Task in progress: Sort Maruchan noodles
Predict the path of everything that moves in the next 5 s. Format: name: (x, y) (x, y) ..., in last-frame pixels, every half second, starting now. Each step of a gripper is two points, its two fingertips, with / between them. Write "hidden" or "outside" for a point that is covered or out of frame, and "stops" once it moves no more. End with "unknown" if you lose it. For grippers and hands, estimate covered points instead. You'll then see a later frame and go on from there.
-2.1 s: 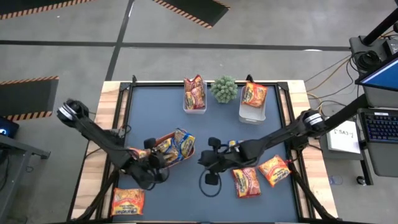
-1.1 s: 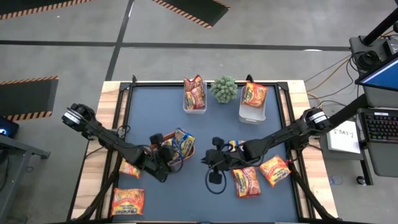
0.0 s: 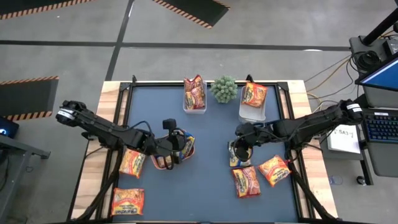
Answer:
orange noodle packet: (274, 170) (274, 170) (274, 170) (274, 170) (243, 156) stops
blue noodle packet: (239, 153) (239, 153) (239, 153) (239, 153) (226, 142) (221, 140) stops
robot's left gripper: (190, 137)/(190, 138) (189, 137)/(190, 138) (189, 136)/(189, 138) (189, 136)/(189, 138) (190, 136)/(190, 138) (200, 141)/(200, 143) (211, 145)/(211, 147) (225, 148)/(225, 150) (234, 154)/(234, 156) stops
robot's right gripper: (231, 145)/(231, 145) (249, 152)/(250, 152) (275, 176)/(276, 176) (279, 172)/(280, 172) (246, 155)/(247, 155) (248, 152)/(248, 151) (254, 150)/(255, 149) (257, 146)/(258, 146) (257, 146)/(258, 145) (253, 150)/(258, 146) (248, 148)/(256, 142)

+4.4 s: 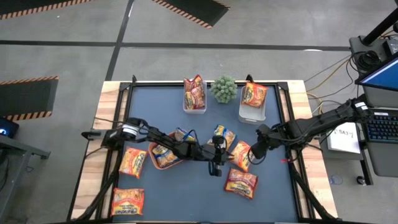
orange noodle packet: (242, 156) (242, 156) (242, 156) (241, 156) (239, 154) (237, 153) (232, 141) (243, 115) (250, 104) stops
robot's left gripper: (233, 156)/(233, 158) (232, 157)/(232, 158) (231, 156)/(231, 158) (230, 156)/(230, 158) (230, 157)/(230, 158) (230, 153)/(230, 154) (222, 141)/(222, 143) (213, 138)/(213, 140) (201, 143)/(201, 145) (188, 140)/(188, 142) (184, 139)/(183, 141)
robot's right gripper: (255, 150)/(260, 146) (248, 148)/(256, 143) (247, 148)/(254, 143) (238, 152)/(242, 150) (239, 151)/(241, 150) (237, 149)/(238, 149) (232, 137)/(233, 135) (244, 114)/(245, 112) (249, 101)/(250, 99) stops

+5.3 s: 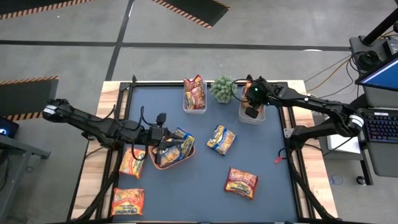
orange noodle packet: (132, 162) (132, 162) (132, 162) (132, 162) (132, 162) (132, 162) (132, 162) (132, 162) (132, 162) (137, 165) (150, 182)
robot's left gripper: (184, 139)/(184, 141) (184, 139)/(184, 141) (186, 141)/(186, 143) (185, 142)/(185, 144) (174, 145)/(175, 146) (166, 164)/(167, 166) (143, 176)/(145, 177) (138, 173)/(142, 175) (135, 168)/(141, 172) (141, 174)/(141, 174) (170, 189)/(170, 189)
robot's right gripper: (248, 100)/(249, 98) (251, 96)/(253, 92) (251, 86)/(254, 83) (238, 99)/(239, 97) (225, 117)/(226, 114) (224, 120)/(224, 117) stops

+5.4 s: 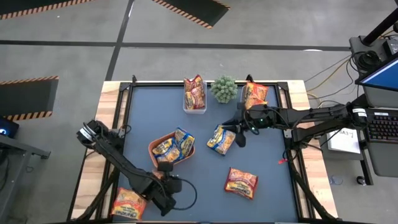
orange noodle packet: (152, 184) (159, 188) (174, 183) (177, 186) (181, 189) (183, 190) (183, 189) stops
robot's left gripper: (175, 184)/(175, 184) (162, 188)/(162, 188) (173, 179)/(173, 179) (158, 182)/(158, 182) (164, 182)/(164, 182) (166, 188)/(166, 188) (171, 191)/(171, 191) (177, 191)/(177, 191) (176, 188)/(176, 188) (178, 195)/(178, 195) (176, 195)/(176, 195)
robot's right gripper: (222, 127)/(222, 125) (222, 133)/(222, 131) (222, 133)/(222, 131) (220, 155)/(221, 154) (206, 173)/(207, 172) (199, 182)/(199, 181) (197, 178)/(197, 176) (195, 183)/(197, 177) (198, 182)/(201, 175) (198, 178)/(201, 171) (197, 178)/(201, 172)

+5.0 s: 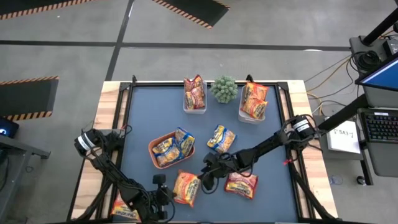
orange noodle packet: (186, 188) (186, 188) (186, 188) (186, 188) (185, 187) (186, 185) (190, 178) (213, 147) (242, 115) (254, 102) (252, 105)
robot's left gripper: (176, 195)/(176, 195) (176, 195)/(176, 195) (176, 195)/(176, 195) (176, 195)/(176, 195) (176, 196)/(176, 196) (173, 192)/(173, 192) (172, 187)/(172, 187) (171, 176)/(171, 176) (176, 169)/(176, 169) (179, 162)/(179, 162) (179, 163)/(179, 163)
robot's right gripper: (197, 178)/(201, 172) (195, 179)/(199, 173) (196, 181)/(200, 175) (191, 188)/(194, 183) (190, 187)/(192, 184) (190, 187)/(191, 183) (193, 180)/(193, 176) (218, 149)/(219, 144) (247, 116)/(250, 111) (258, 107)/(261, 103) (254, 107)/(257, 103)

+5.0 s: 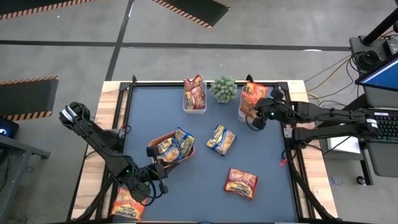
red noodle packet: (241, 183) (241, 183) (241, 183) (241, 183) (241, 183) (241, 183) (241, 183) (241, 183) (238, 181) (227, 176) (223, 175)
robot's left gripper: (179, 163)/(179, 163) (179, 163)/(179, 163) (179, 163)/(179, 163) (179, 163)/(179, 163) (179, 163)/(179, 163) (179, 163)/(179, 163) (180, 165)/(180, 165) (180, 165)/(180, 165) (180, 165)/(180, 165) (182, 161)/(182, 161) (199, 174)/(199, 174)
robot's right gripper: (254, 107)/(257, 103) (252, 110)/(254, 105) (251, 111)/(255, 104) (256, 101)/(261, 95) (250, 95)/(256, 89) (240, 124)/(244, 118) (236, 159)/(238, 153) (243, 190)/(247, 184) (253, 192)/(256, 188) (234, 183)/(235, 182) (236, 179)/(237, 177)

